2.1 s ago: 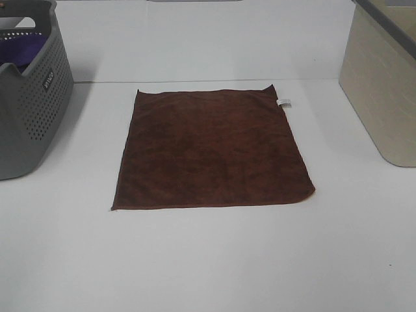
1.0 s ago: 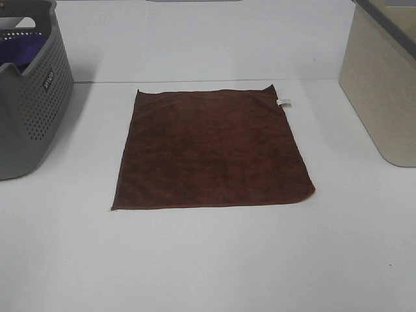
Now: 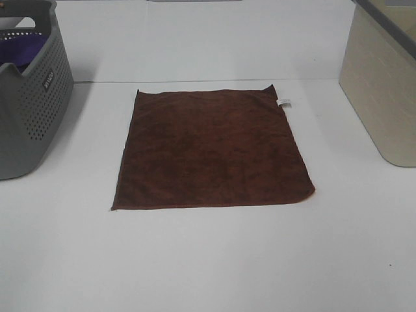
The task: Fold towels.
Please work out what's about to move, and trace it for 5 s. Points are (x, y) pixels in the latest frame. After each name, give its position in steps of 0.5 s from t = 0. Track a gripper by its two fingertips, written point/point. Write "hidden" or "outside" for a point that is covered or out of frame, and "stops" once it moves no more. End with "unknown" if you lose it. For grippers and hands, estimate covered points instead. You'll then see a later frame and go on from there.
left gripper: outside outside outside outside outside outside outside (74, 133)/(37, 156) (104, 146)/(75, 171) (121, 156)/(95, 183) (131, 158)/(109, 186)
right gripper: outside outside outside outside outside outside outside (312, 149)/(353, 164) (301, 155)/(336, 171) (309, 153)/(341, 170) (304, 169)/(336, 186)

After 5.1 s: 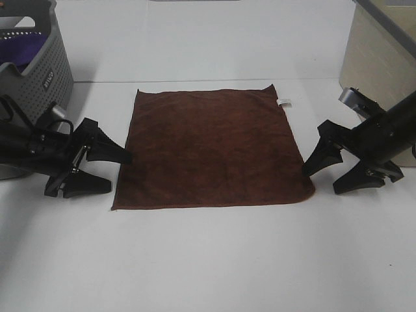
brown towel: (211, 152) (211, 151) (209, 149) (208, 148) (207, 155) (207, 169) (207, 159) (207, 139) (204, 131) stops
left gripper: (132, 158)/(111, 187) (143, 162)/(123, 189) (143, 170)/(129, 187) (135, 185)/(131, 190) (125, 203)/(119, 209) (115, 219)/(109, 225) (117, 190)/(111, 196) (122, 127)/(118, 133) (128, 106)/(124, 111) (132, 100)/(128, 106) (133, 101)/(125, 108)
right gripper: (304, 171)/(335, 189) (289, 167)/(316, 183) (279, 176)/(298, 186) (293, 184)/(296, 189) (310, 190)/(313, 195) (320, 203)/(325, 209) (320, 168)/(324, 173) (308, 109)/(312, 115) (294, 100)/(298, 105) (288, 105)/(292, 110) (285, 105)/(292, 111)

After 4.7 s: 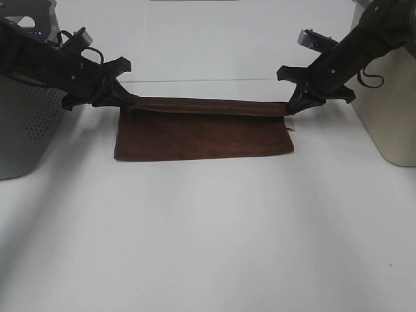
brown towel: (204, 129) (206, 132) (207, 135) (207, 135) (207, 135) (207, 134) (206, 134) (189, 131) (176, 129) (197, 130) (202, 132)
left gripper: (133, 99)/(129, 104) (134, 103)/(122, 110) (135, 104)/(116, 115) (143, 93)/(113, 111) (150, 103)/(118, 121) (149, 112)/(125, 125) (144, 120)/(133, 126) (130, 108)/(125, 111) (136, 89)/(132, 92) (192, 91)/(187, 94) (220, 100)/(213, 103)
right gripper: (287, 107)/(290, 112) (284, 104)/(294, 110) (280, 98)/(299, 104) (277, 77)/(308, 89) (280, 82)/(312, 93) (282, 85)/(315, 95) (283, 86)/(316, 95) stops

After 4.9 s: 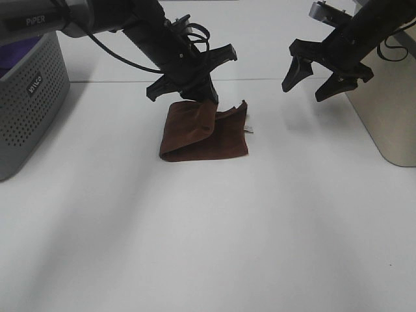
left gripper: (218, 100)/(213, 103) (232, 96)/(215, 107) (217, 109)/(199, 120) (199, 124)/(181, 134) (196, 127)/(177, 136) (195, 125)/(176, 135) (182, 71)/(145, 81) (172, 28)/(122, 38) outside outside outside
right gripper: (283, 88)/(317, 98) (283, 89)/(317, 99) (247, 80)/(279, 94) (209, 70)/(238, 89) (202, 98)/(231, 117) (227, 104)/(253, 122) (251, 83)/(284, 94) (286, 63)/(330, 63) (355, 128)/(392, 128) outside outside

